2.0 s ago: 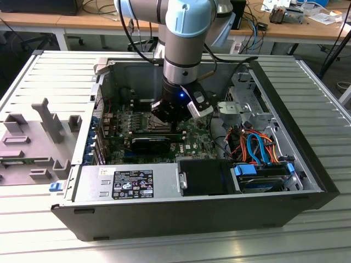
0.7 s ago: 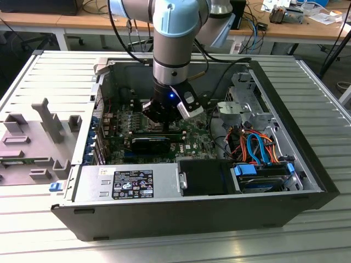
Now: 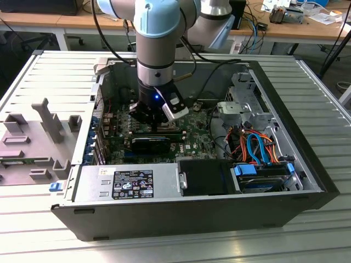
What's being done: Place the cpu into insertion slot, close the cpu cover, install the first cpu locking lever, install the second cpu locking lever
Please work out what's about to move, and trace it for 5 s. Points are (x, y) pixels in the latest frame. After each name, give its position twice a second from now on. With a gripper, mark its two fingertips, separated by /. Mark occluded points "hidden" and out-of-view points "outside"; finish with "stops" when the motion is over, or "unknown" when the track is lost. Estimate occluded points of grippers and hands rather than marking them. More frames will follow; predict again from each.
gripper: (155, 132)/(154, 132) (146, 132)/(146, 132) (143, 132)/(143, 132) (143, 132)/(143, 132) (143, 131)/(143, 131) (143, 131)/(143, 131) (143, 132)/(143, 132) (143, 134)/(143, 134) (143, 134)/(143, 134) (143, 132)/(143, 132) (143, 131)/(143, 131)

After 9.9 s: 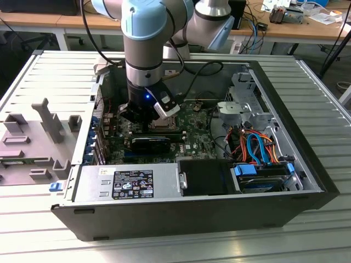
gripper: (146, 130)/(145, 130) (146, 130)/(145, 130) (146, 129)/(146, 129) (147, 128)/(147, 128) (150, 127)/(149, 127) (151, 125)/(151, 125) (153, 124)/(153, 124) (154, 123)/(154, 123) (155, 121)/(155, 121) (157, 119)/(157, 119) (158, 117)/(158, 117)

